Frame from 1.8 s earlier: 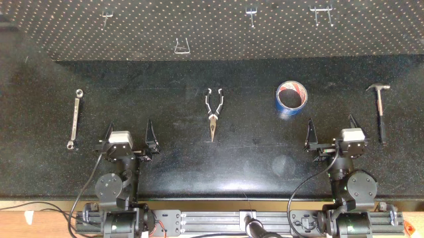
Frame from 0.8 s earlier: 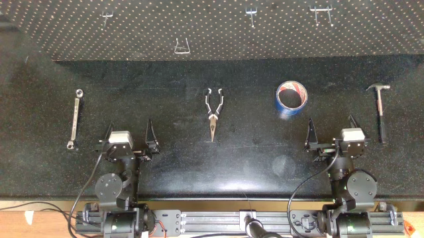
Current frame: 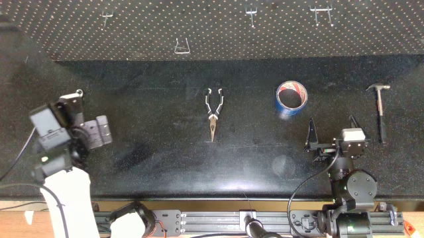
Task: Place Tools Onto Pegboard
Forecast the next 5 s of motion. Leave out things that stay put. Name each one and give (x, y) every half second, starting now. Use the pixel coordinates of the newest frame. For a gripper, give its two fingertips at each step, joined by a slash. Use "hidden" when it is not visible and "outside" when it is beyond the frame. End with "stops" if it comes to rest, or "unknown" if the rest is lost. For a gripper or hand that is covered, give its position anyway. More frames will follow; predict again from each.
silver ring wrench: (75, 119) (75, 119) (75, 119) (75, 119) (75, 119) (76, 119) (67, 107) (94, 89) (115, 72) (111, 60) (108, 54)
left gripper: (64, 127)/(104, 122) (61, 124)/(93, 121) (63, 117)/(91, 116) (66, 113)/(92, 114) (68, 112)/(91, 113) (73, 112)/(82, 113) (64, 101)/(70, 101) (91, 83)/(97, 83) (111, 68)/(117, 68) (107, 56)/(113, 56) (104, 50)/(110, 50)

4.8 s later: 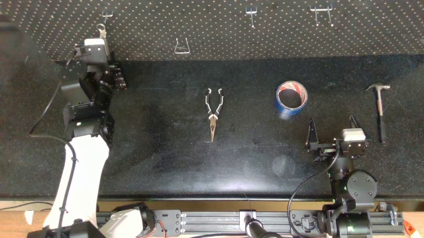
silver ring wrench: (109, 52) (108, 56) (107, 59) (107, 57) (108, 55) (109, 53) (110, 49) (112, 45) (116, 42) (119, 38) (119, 38)
left gripper: (105, 48)/(111, 48) (103, 52)/(110, 52) (102, 56)/(109, 55) (103, 53)/(109, 53) (104, 51)/(110, 51) (105, 49)/(111, 49) (106, 45)/(112, 45) (109, 58)/(122, 56) (115, 82)/(139, 79) (120, 106)/(156, 102) (166, 118)/(205, 115)

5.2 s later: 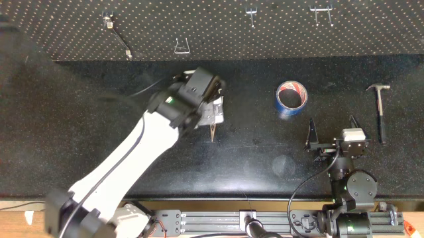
left gripper: (182, 117)/(221, 115) (198, 106)/(233, 106) (200, 103)/(232, 103) (200, 101)/(230, 101) (200, 102)/(230, 102) (201, 102)/(231, 102) (201, 102)/(231, 102) (201, 103)/(231, 103) (201, 105)/(230, 105) (204, 105)/(226, 105) (206, 104)/(223, 104)

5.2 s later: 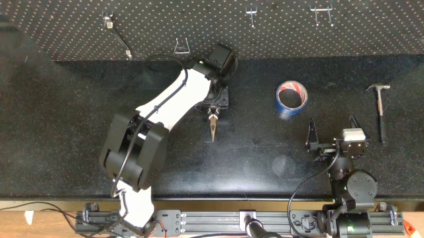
needle-nose pliers: (213, 113) (205, 112) (197, 110) (171, 99) (167, 66) (162, 46) (164, 43) (166, 41) (168, 39) (169, 37) (171, 34)
left gripper: (206, 104)/(223, 104) (197, 102)/(214, 102) (188, 100)/(206, 99) (160, 91)/(178, 87) (155, 53)/(175, 50) (151, 34)/(170, 32) (154, 33)/(175, 31) (157, 32)/(178, 29) (158, 30)/(179, 28) (159, 29)/(180, 26) (161, 25)/(181, 22)

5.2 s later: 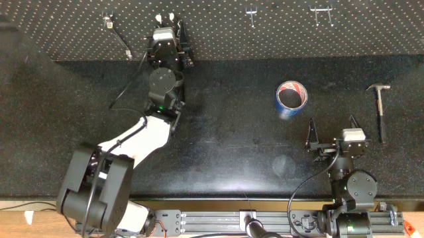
needle-nose pliers: (172, 32) (175, 36) (175, 36) (176, 38) (180, 47) stops
left gripper: (162, 23)/(182, 20) (165, 28)/(184, 26) (164, 28)/(185, 26) (162, 28)/(188, 27) (152, 35)/(190, 35) (128, 73)/(166, 72) (121, 113)/(160, 112) (120, 121)/(157, 119) stops
right gripper: (311, 117)/(351, 114) (311, 117)/(351, 114) (311, 117)/(351, 114) (311, 117)/(351, 114) (311, 117)/(351, 114) (311, 117)/(351, 114) (311, 117)/(351, 114) (311, 117)/(351, 114) (308, 115)/(348, 112) (291, 103)/(330, 100) (274, 91)/(313, 89)

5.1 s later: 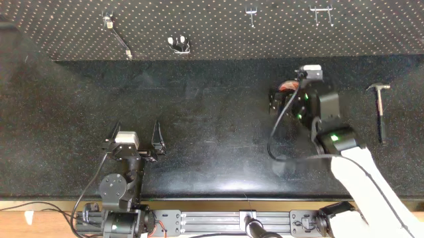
blue tape roll: (291, 98) (291, 98) (291, 95) (281, 71) (264, 37) (253, 27) (250, 27) (251, 29) (251, 27) stops
right gripper: (271, 89)/(309, 87) (265, 97)/(294, 95) (270, 98)/(284, 97) (262, 72)/(267, 71) (242, 35)/(248, 35) (232, 25)/(238, 25) (230, 25)/(235, 25) (233, 32)/(241, 31) (236, 43)/(254, 42) (239, 54)/(266, 52) (241, 61)/(274, 58)

